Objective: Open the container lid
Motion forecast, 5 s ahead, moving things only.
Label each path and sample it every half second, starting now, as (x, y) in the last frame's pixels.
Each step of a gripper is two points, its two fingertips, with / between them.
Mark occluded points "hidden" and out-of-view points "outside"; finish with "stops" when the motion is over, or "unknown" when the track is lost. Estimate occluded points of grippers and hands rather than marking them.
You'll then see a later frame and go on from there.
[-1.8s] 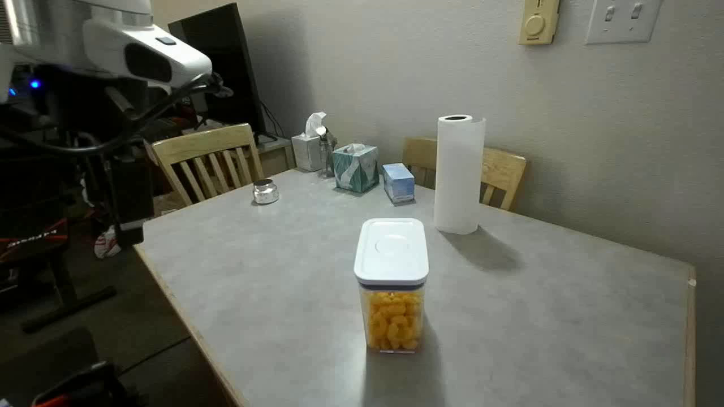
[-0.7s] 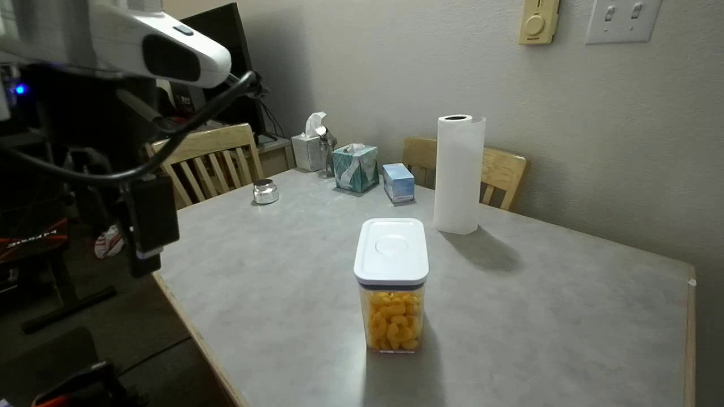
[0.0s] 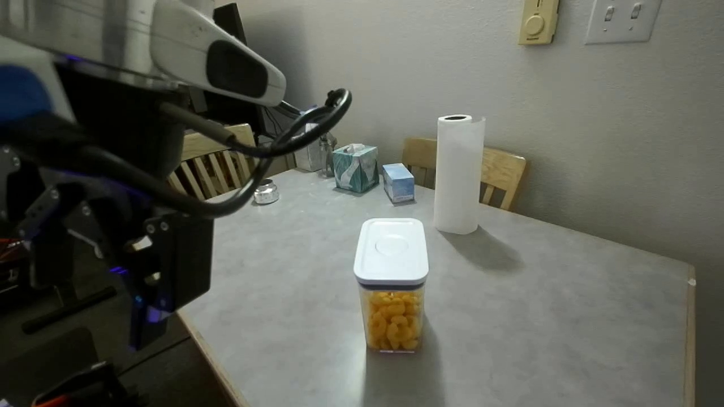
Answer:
gripper: (146, 339)/(53, 287) (244, 310)/(150, 280) (405, 246)/(314, 245) (420, 236)/(335, 235) (420, 215)/(353, 214) (455, 214)/(398, 211) (467, 217)/(411, 212) (432, 214)/(393, 208) (415, 221)/(404, 219) (396, 228)/(396, 227) (382, 243)/(381, 243)

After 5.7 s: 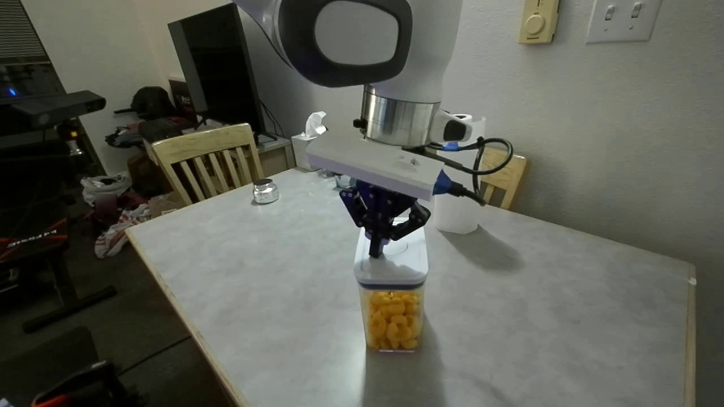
gripper: (376, 256)/(376, 256) (396, 245)/(396, 245) (397, 250)/(396, 250) (398, 248)/(397, 248) (412, 222)/(408, 221) (416, 228)/(383, 218) (415, 237)/(359, 227) (408, 237)/(354, 231) (427, 228)/(372, 226) (434, 236)/(384, 238) (430, 229)/(393, 232)

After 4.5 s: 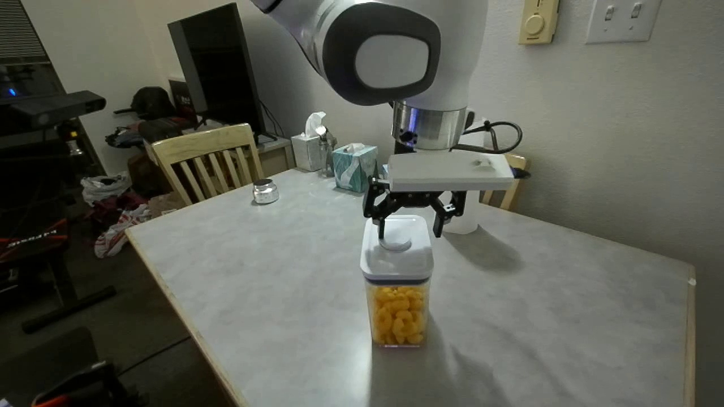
white container lid: (397, 249) (398, 249) (398, 250) (398, 250) (398, 250) (398, 250) (396, 251) (396, 251) (398, 217) (375, 196) (354, 192)
gripper: (434, 236)/(384, 238) (429, 229)/(393, 232) (450, 224)/(399, 232) (455, 221)/(402, 228) (444, 213)/(389, 216) (424, 229)/(370, 228) (415, 240)/(377, 238) (412, 241)/(381, 239) (416, 209)/(384, 209) (393, 173)/(366, 170) (367, 183)/(345, 179)

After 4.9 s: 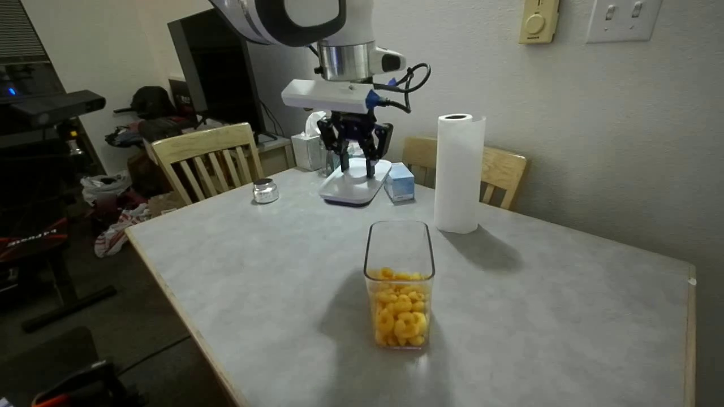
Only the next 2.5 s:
white container lid: (355, 182) (349, 220) (344, 253) stops
gripper: (370, 176)/(348, 172) (367, 224)/(348, 218) (357, 248)/(338, 242) (365, 244)/(338, 237) (371, 201)/(333, 193) (356, 161)/(313, 149)

